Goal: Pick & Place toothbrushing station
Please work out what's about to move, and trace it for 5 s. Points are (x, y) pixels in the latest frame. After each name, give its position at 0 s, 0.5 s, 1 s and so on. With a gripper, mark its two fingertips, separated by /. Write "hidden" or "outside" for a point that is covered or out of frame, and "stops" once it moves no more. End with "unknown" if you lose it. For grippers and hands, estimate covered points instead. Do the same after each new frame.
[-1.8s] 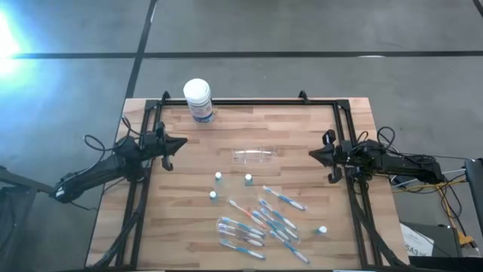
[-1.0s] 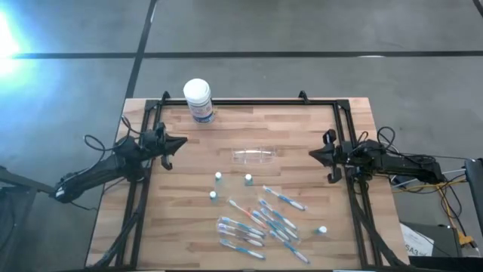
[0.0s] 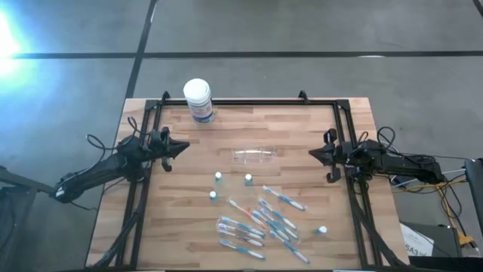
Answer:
robot's left gripper: (189, 145)/(189, 146) (189, 145)/(189, 146) (188, 143)/(188, 144) (185, 141)/(185, 141) (184, 127)/(184, 127) (203, 133)/(203, 134) (213, 147)/(215, 153) (217, 157)/(219, 167) (221, 164)/(222, 174) stops

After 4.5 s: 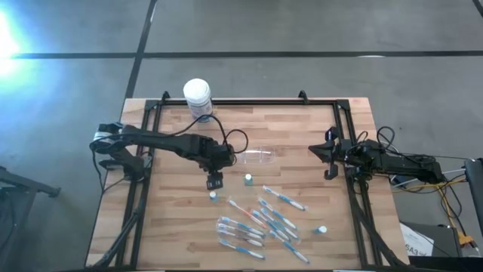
teal toothpaste tube with white cap: hidden hidden hidden (213, 178) (213, 178) (213, 178) (214, 177) (219, 167) (231, 158) (237, 156) (238, 157)
robot's left gripper: (221, 167)/(222, 178) (221, 166)/(222, 176) (217, 163)/(219, 173) (210, 163)/(209, 174) (211, 167)/(209, 177) (213, 171)/(210, 181) (212, 174)/(211, 178) (215, 164)/(215, 169) (229, 155)/(229, 160) (238, 153)/(238, 158) (236, 156)/(236, 160)
robot's right gripper: (308, 148)/(308, 148) (308, 148)/(308, 148) (308, 148)/(308, 148) (308, 148)/(308, 148) (308, 148)/(308, 148) (308, 148)/(308, 148) (308, 148)/(308, 148) (308, 148)/(308, 148) (309, 145)/(309, 145) (288, 143)/(288, 139) (262, 153)/(260, 146)

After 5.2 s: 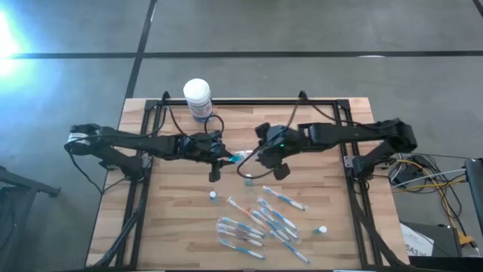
teal toothpaste tube with white cap: (237, 158) (237, 158) (237, 158) (237, 158) (237, 158) (239, 159) (243, 160) (255, 149) (251, 147) hidden hidden
robot's left gripper: (235, 157)/(235, 161) (235, 157)/(235, 161) (235, 157)/(235, 161) (235, 157)/(235, 161) (235, 157)/(235, 162) (236, 157)/(236, 161) (235, 153)/(235, 165) (214, 143)/(216, 153) (209, 146)/(209, 148) stops
robot's right gripper: (256, 159)/(253, 152) (249, 163)/(244, 154) (247, 163)/(241, 152) (245, 163)/(240, 154) (243, 161)/(240, 157) (244, 160)/(242, 156) (248, 161)/(246, 157) (261, 149)/(259, 145) (264, 145)/(263, 141) (253, 147)/(252, 143) (254, 146)/(254, 142)

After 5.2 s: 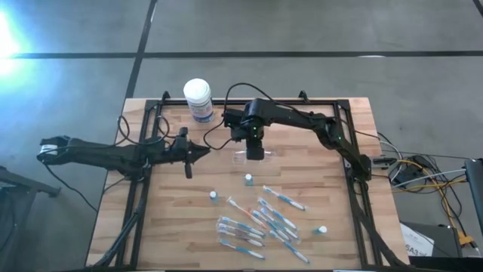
robot's right gripper: (253, 146)/(253, 142) (252, 148)/(252, 144) (254, 150)/(253, 146) (252, 150)/(251, 146) (251, 151)/(251, 147) (249, 152)/(249, 146) (249, 151)/(248, 144) (248, 151)/(246, 141) (256, 149)/(253, 141) (289, 155)/(288, 151) (297, 159)/(297, 159)

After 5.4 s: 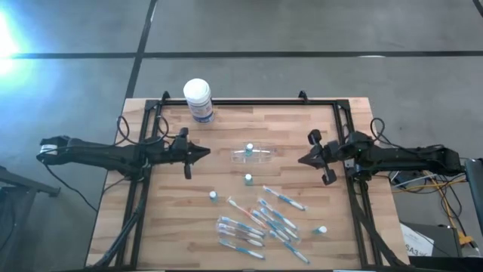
robot's left gripper: (209, 149)/(210, 151) (209, 149)/(209, 150) (208, 148)/(209, 149) (206, 145)/(206, 147) (204, 145)/(204, 145) (205, 145)/(206, 145) (200, 161)/(203, 164) (207, 181)/(212, 194) (208, 187)/(213, 202) (214, 188)/(216, 204) (210, 188)/(217, 201)
robot's right gripper: (298, 161)/(298, 161) (298, 163)/(298, 163) (299, 161)/(299, 161) (304, 156)/(304, 156) (312, 154)/(312, 154) (311, 156)/(311, 155) (312, 155)/(312, 155) (310, 157)/(309, 157) stops

